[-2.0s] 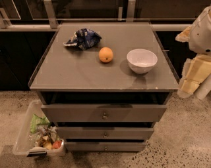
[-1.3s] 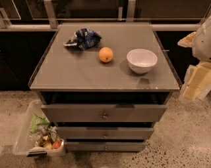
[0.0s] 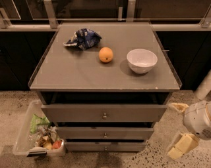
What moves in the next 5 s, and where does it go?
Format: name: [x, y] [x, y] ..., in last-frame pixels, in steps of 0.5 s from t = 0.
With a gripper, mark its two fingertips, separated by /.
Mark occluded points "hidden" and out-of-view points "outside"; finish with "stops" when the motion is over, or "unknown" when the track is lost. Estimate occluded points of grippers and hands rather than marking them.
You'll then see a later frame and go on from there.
robot gripper with beige fingers: [169, 105]/[169, 158] [168, 104]/[166, 157] [156, 108]/[154, 156] [143, 104]/[140, 150] [139, 103]/[136, 147] [141, 103]/[136, 146] [143, 103]/[137, 145] [143, 102]/[137, 144] [142, 100]/[137, 140] [142, 99]/[136, 138] [142, 99]/[136, 138]

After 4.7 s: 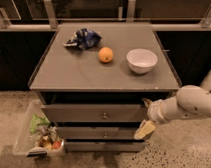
robot gripper with beige fingers: [142, 99]/[136, 138] [143, 99]/[137, 138] [143, 99]/[137, 139] [143, 100]/[138, 139] [143, 101]/[139, 141] [143, 102]/[140, 142] [143, 104]/[140, 144] [143, 104]/[141, 145] [143, 105]/[141, 147] [150, 99]/[147, 138] [153, 96]/[148, 135]

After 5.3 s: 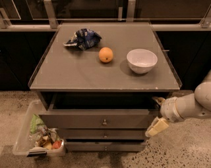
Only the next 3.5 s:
grey wooden drawer with metal knob: [104, 111] [104, 111] [104, 112] [105, 114] [104, 115] [104, 117] [104, 119] [104, 119]
robot gripper with beige fingers: [152, 98]/[147, 136] [146, 100]/[140, 135] [144, 102]/[138, 137] [141, 105]/[136, 141] [142, 109]/[134, 147] [143, 113]/[133, 152] [141, 116]/[133, 154] [145, 106]/[135, 148]

